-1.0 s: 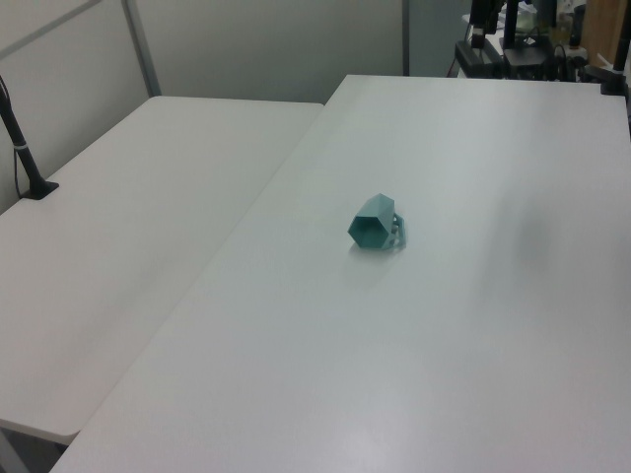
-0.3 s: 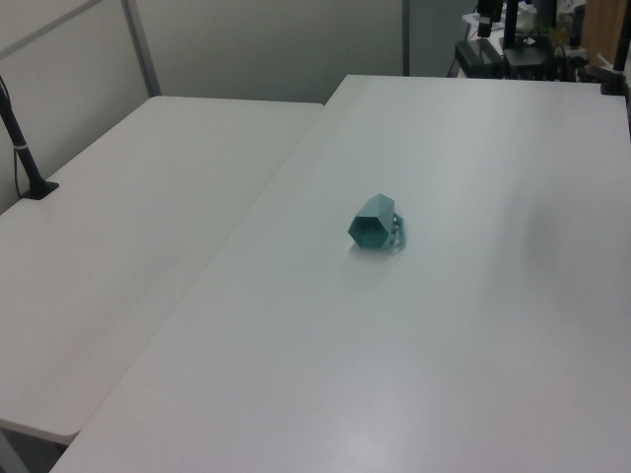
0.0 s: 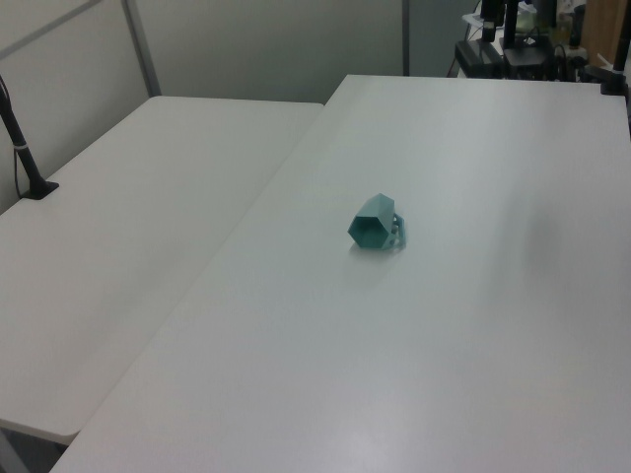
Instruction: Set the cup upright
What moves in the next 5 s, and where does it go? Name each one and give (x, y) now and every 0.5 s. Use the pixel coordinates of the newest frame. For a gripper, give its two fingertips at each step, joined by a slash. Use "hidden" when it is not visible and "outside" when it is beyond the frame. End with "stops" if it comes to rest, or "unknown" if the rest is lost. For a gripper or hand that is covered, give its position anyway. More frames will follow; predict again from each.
teal hexagonal cup: (376, 223) (376, 223) (376, 223) (376, 223) (376, 223) (376, 223) (375, 224) (374, 223) (375, 223) (375, 220) (371, 206)
gripper: (496, 25)/(487, 39) (475, 39)/(469, 62) (415, 91)/(396, 127) (386, 149)/(369, 192) (385, 184)/(373, 228) (380, 190)/(368, 233) (377, 196)/(366, 238) (372, 200)/(367, 221) (375, 200)/(373, 209) (376, 198)/(374, 206) (371, 188)/(370, 190)

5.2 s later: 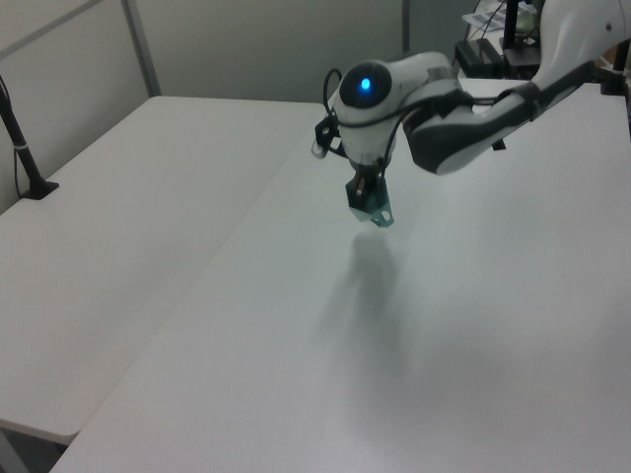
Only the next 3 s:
teal hexagonal cup: (369, 200) (396, 190) (410, 183) (414, 197) (418, 211) stops
gripper: (372, 181)/(371, 183) (400, 171)/(399, 172) (417, 160)/(416, 161) (426, 197)/(425, 198) (431, 197)/(423, 203) (441, 168)/(417, 184) (448, 87)/(426, 99)

